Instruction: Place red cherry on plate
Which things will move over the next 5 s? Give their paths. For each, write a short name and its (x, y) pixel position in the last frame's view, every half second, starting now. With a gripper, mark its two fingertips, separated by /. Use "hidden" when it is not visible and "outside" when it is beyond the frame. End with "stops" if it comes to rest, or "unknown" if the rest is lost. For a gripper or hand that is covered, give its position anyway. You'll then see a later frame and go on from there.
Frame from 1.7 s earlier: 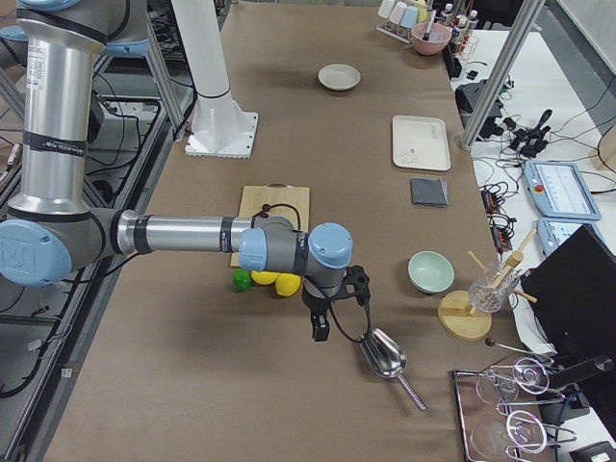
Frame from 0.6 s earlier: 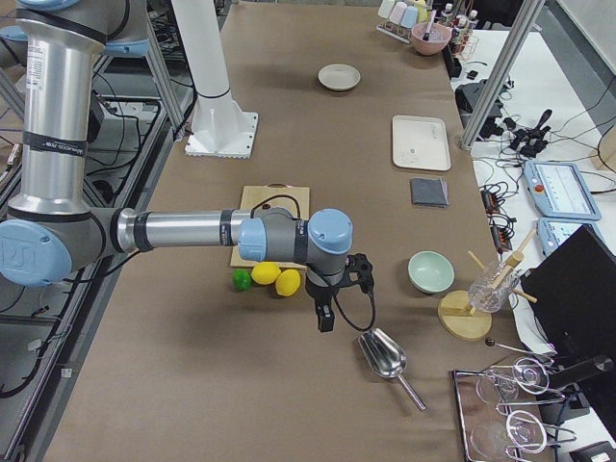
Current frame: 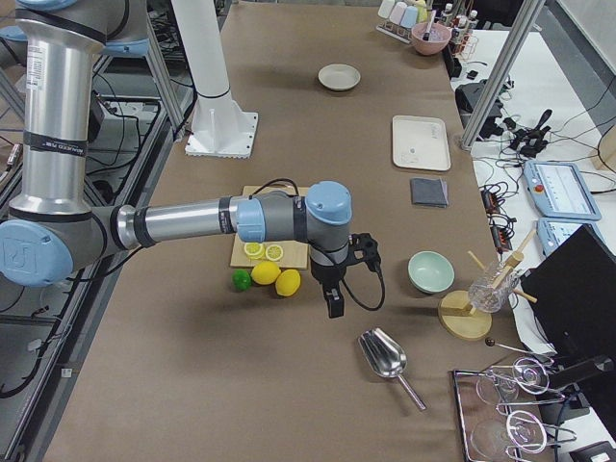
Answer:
cream round plate: (339, 77) (339, 77) (339, 77) (339, 77) (339, 77) (339, 77) (342, 80) (346, 84) (350, 88) (346, 107) (341, 126)
robot's left gripper: outside outside outside (342, 5)/(340, 9) (341, 42)/(341, 47) (340, 61)/(339, 66) (339, 66)/(338, 68) (340, 66)/(340, 66) (347, 78)/(347, 78) (341, 106)/(341, 106) (335, 116)/(336, 118)
robot's right gripper: (326, 283)/(336, 314) (354, 257)/(369, 285) (354, 250)/(368, 278) (350, 217)/(357, 243) (344, 206)/(348, 230) (344, 205)/(348, 229) (344, 205)/(348, 229) (344, 204)/(348, 228) (344, 203)/(348, 227) stops

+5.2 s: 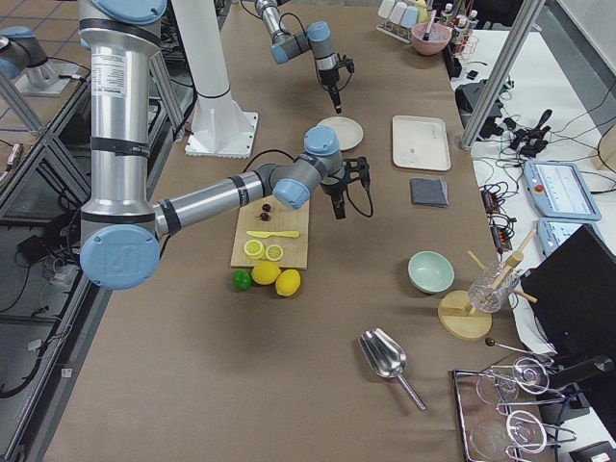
dark red cherry pair: (265, 213) (265, 213) (265, 213) (265, 213) (265, 213) (265, 213) (265, 213) (265, 213) (265, 213) (268, 210) (284, 188)
robot's left gripper: (337, 109)/(339, 113) (351, 60)/(354, 68) (361, 4)/(361, 12) outside stops
robot's right gripper: (338, 193)/(342, 217) (316, 185)/(317, 209) (296, 193)/(294, 216) (281, 195)/(277, 215) (271, 201)/(268, 220) (269, 204)/(266, 223) (268, 205)/(266, 223) (268, 208)/(266, 225) (269, 210)/(267, 222) (272, 206)/(270, 218) (285, 190)/(283, 202)

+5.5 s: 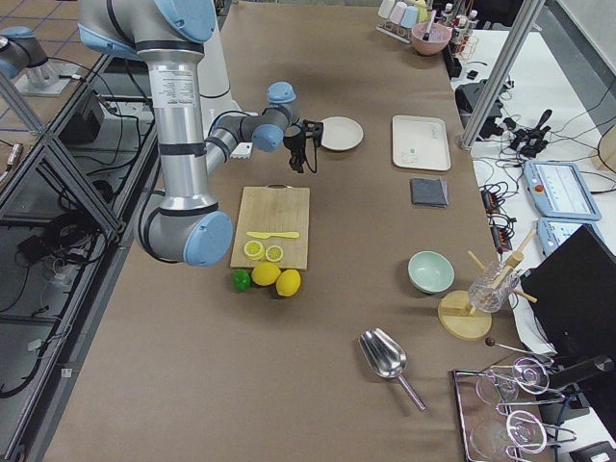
dark red cherry pair: (298, 167) (314, 153) (329, 139) (334, 135) (334, 135) (334, 135) hidden (334, 135) stops
robot's right gripper: (304, 161)/(302, 172) (320, 137)/(318, 147) (334, 122)/(332, 132) (339, 112)/(337, 128) (346, 117)/(347, 132) (361, 150)/(367, 168) (365, 204)/(378, 227) (326, 295)/(333, 328) (314, 316)/(319, 351) (316, 317)/(320, 352) (309, 320)/(312, 356)

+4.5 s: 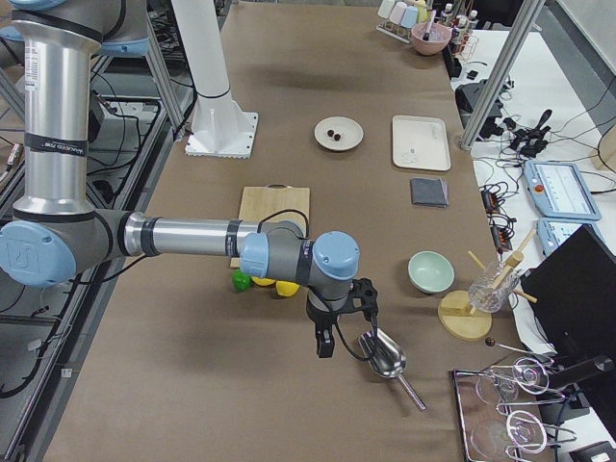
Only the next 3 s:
robot's right gripper: (316, 317)/(321, 352) (309, 320)/(312, 356) (307, 320)/(310, 356) (305, 320)/(308, 355) (306, 318)/(308, 353) stops

